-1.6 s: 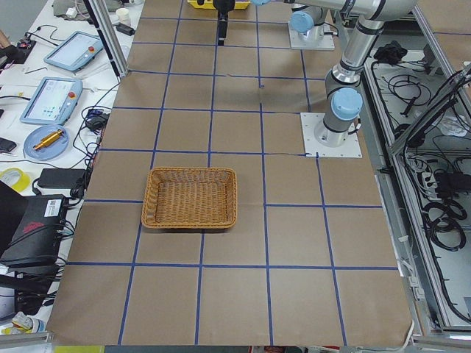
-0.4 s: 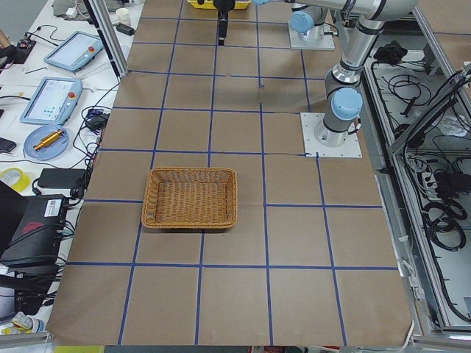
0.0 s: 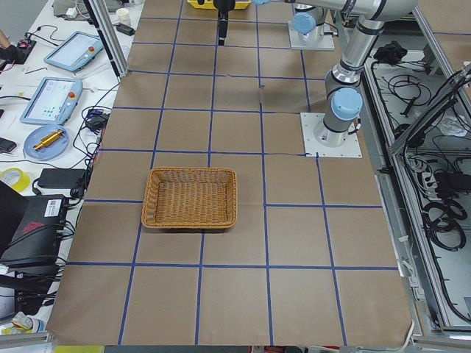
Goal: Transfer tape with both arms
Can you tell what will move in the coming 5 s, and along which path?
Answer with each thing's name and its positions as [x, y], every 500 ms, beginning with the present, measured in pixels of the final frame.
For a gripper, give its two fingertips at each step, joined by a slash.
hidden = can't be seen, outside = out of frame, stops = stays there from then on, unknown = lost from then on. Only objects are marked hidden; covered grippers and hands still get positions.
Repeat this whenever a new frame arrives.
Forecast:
yellow tape roll: hidden hidden [213, 42] [216, 56] [218, 70] [218, 75] [218, 75] [217, 74] [216, 73] [205, 77] [197, 98]
robot's left gripper: [221, 46]/[221, 32] [221, 46]/[221, 33] [221, 46]/[221, 32] [221, 48]/[220, 35] [221, 64]/[220, 50] [228, 92]/[222, 79] [228, 79]/[217, 68] [226, 78]/[215, 69] [223, 78]/[219, 74] [210, 76]/[208, 72] [197, 101]/[198, 98]
robot's right gripper: outside [209, 1]/outside [211, 46]/[213, 44] [215, 71]/[217, 68] [213, 76]/[216, 73] [204, 53]/[211, 45] [211, 14]/[214, 4] [222, 3]/outside [223, 0]/outside outside outside

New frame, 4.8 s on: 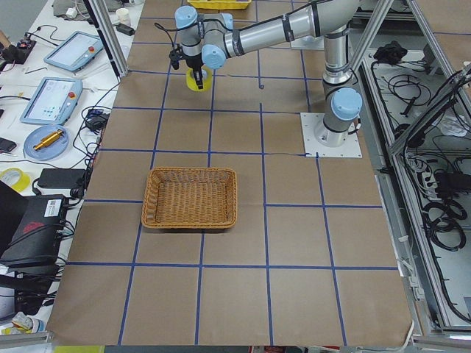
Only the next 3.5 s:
yellow tape roll: [199, 79] [194, 126] [190, 173] [191, 190] [188, 194] stops
robot's left gripper: [202, 87]/[202, 84] [190, 132]/[192, 129] [183, 182]/[186, 178] [186, 199]/[190, 191] [185, 164]/[196, 146] [203, 96]/[206, 80] [218, 52]/[219, 38] [223, 47]/[224, 33]

